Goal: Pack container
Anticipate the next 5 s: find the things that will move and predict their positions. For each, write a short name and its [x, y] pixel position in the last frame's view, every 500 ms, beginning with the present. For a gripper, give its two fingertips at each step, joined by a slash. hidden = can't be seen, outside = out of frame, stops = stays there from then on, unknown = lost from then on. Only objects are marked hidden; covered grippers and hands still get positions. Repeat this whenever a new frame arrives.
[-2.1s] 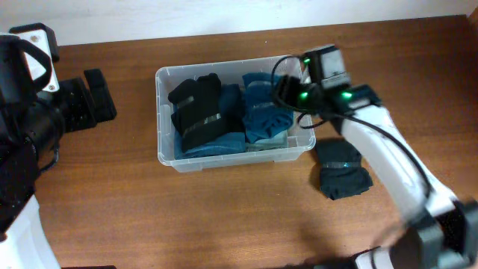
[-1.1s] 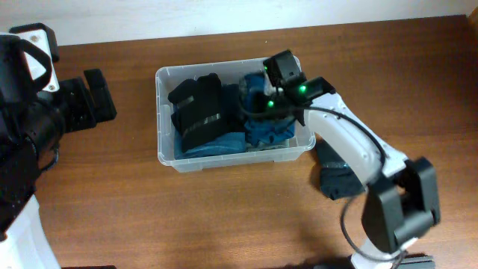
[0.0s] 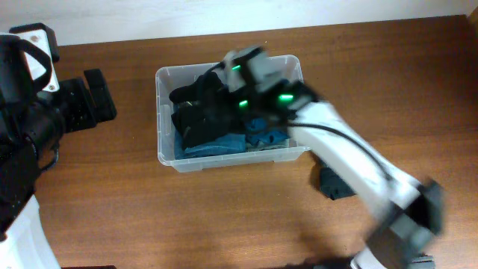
dark grey taped cloth bundle: [342, 168] [342, 168] [341, 168] [331, 160] [308, 122] [285, 84] [257, 104] [252, 109] stops
right gripper: [211, 114]/[217, 86] [350, 107]/[356, 77] [366, 168]/[351, 145] [341, 163]/[342, 147] [315, 133]/[317, 121] [290, 104]/[292, 94] [262, 108]/[263, 98] [251, 104]/[253, 85] [247, 106]/[248, 82] [247, 110]/[248, 85] [318, 105]/[344, 84]

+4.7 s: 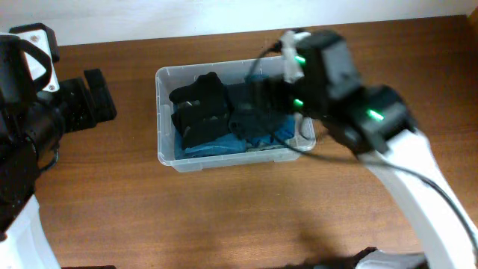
left gripper: [93, 71]/[22, 71] [93, 71]/[22, 71] [93, 71]/[22, 71] [93, 71]/[22, 71] [93, 71]/[22, 71] [93, 71]/[22, 71] [95, 60]/[20, 61] [140, 103]/[76, 100] [164, 172]/[118, 168] [173, 191]/[129, 187] [174, 191]/[132, 188]
right gripper: [252, 108]/[255, 78] [361, 103]/[403, 87] [387, 129]/[436, 127] [370, 148]/[416, 148] [353, 167]/[396, 168] [347, 174]/[388, 176] stops

